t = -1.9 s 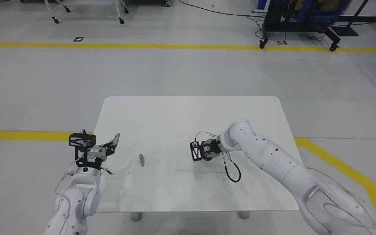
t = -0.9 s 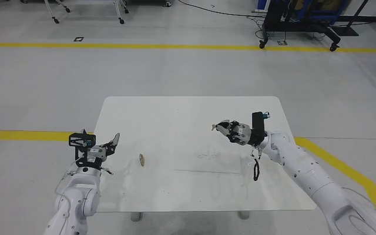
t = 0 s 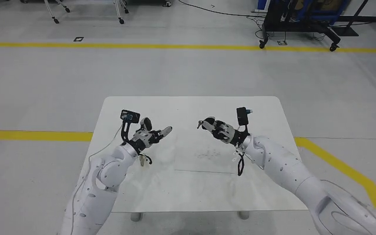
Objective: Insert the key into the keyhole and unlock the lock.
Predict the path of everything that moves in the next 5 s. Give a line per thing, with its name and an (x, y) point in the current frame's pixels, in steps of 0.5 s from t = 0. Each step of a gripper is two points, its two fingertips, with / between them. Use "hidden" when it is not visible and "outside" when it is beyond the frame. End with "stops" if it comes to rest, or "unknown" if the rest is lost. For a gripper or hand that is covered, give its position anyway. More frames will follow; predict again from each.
small silver key: (199, 125) (195, 126) (191, 127) (187, 128) (184, 128) (183, 127) (185, 129) (189, 138) (191, 144) (191, 148) (192, 150)
robot's left gripper: (150, 121)/(173, 130) (166, 127)/(177, 133) (175, 127)/(172, 132) (182, 128)/(182, 132) (185, 131)/(185, 132) (183, 131)/(183, 131) (184, 131)/(184, 131) (190, 142)/(190, 142) (191, 151)/(191, 151) (192, 153)/(192, 154) (191, 154)/(191, 155)
robot's right gripper: (202, 122)/(202, 122) (202, 123)/(202, 123) (195, 124)/(195, 123) (189, 126)/(189, 126) (184, 126)/(184, 126) (185, 125)/(185, 125) (190, 131)/(189, 123) (194, 142)/(195, 128) (198, 148)/(199, 141) (194, 152)/(196, 145) (192, 150)/(192, 150)

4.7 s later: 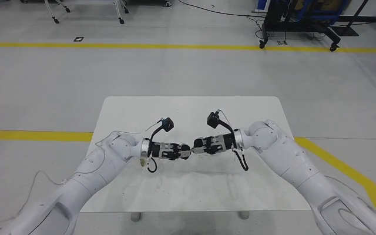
brass padlock: (142, 160) (142, 160) (142, 160) (142, 160) (142, 160) (142, 160) (142, 160) (143, 159) (146, 159) (157, 145) (163, 130)
small silver key: (192, 150) (192, 150) (196, 145) (206, 128) stops
robot's left gripper: (191, 154)/(191, 154) (191, 154)/(191, 155) (186, 139)/(186, 149) (175, 124)/(172, 131) (167, 121)/(167, 131) (119, 139)/(141, 160) (134, 157)/(153, 168) (144, 159)/(146, 160) (146, 156)/(146, 156) (158, 140)/(158, 140) (164, 125)/(164, 125)
robot's right gripper: (193, 152)/(194, 147) (191, 151)/(192, 151) (198, 144)/(198, 144) (209, 129)/(209, 129) stops

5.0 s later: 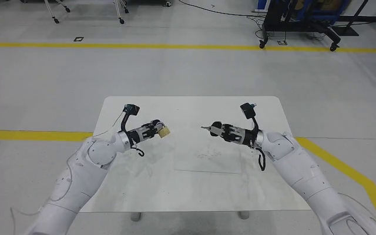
brass padlock: (163, 130) (168, 123) (171, 118) (181, 120) (185, 121) (187, 122) (188, 124) (189, 125) stops
small silver key: (206, 128) (198, 121) (195, 118) (198, 118) (199, 118) (199, 121) (199, 126) (199, 129) stops
robot's left gripper: (164, 125)/(164, 125) (172, 118)/(172, 118) (177, 111)/(177, 111) (187, 121)/(187, 121) (191, 116)/(191, 116) (191, 120)/(191, 119) (193, 125)/(193, 125) stops
robot's right gripper: (209, 128)/(209, 128) (201, 122)/(201, 122) (198, 119)/(198, 119) (199, 117)/(199, 117) (202, 119)/(202, 119) (203, 116)/(203, 116) (201, 123)/(201, 123) (202, 134)/(202, 134) (199, 132)/(199, 132) stops

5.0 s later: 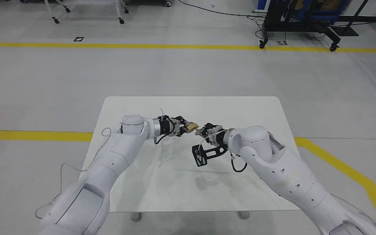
brass padlock: (190, 126) (191, 126) (189, 120) (187, 115) (186, 115) (187, 115) (189, 115) (190, 115) (191, 116) (192, 120) (195, 133)
small silver key: (197, 130) (196, 129) (194, 123) (192, 117) (191, 118) (192, 119) (196, 118) (198, 118) (198, 119) (199, 123) (200, 138)
robot's left gripper: (194, 124)/(194, 124) (195, 124)/(195, 124) (194, 121)/(194, 120) (191, 111)/(191, 111) (188, 109)/(188, 109) (189, 111)/(189, 110) (191, 111)/(191, 111) (190, 111)/(190, 111) (189, 110)/(189, 110) (193, 117)/(193, 117) (201, 148)/(201, 148)
robot's right gripper: (198, 132)/(198, 132) (197, 128)/(197, 128) (200, 140)/(196, 114) (193, 143)/(195, 108) (192, 131)/(199, 111) (190, 125)/(193, 116) (192, 120)/(192, 120) (197, 118)/(197, 117) (194, 126)/(199, 115) (211, 133)/(227, 99) (217, 132)/(234, 97)

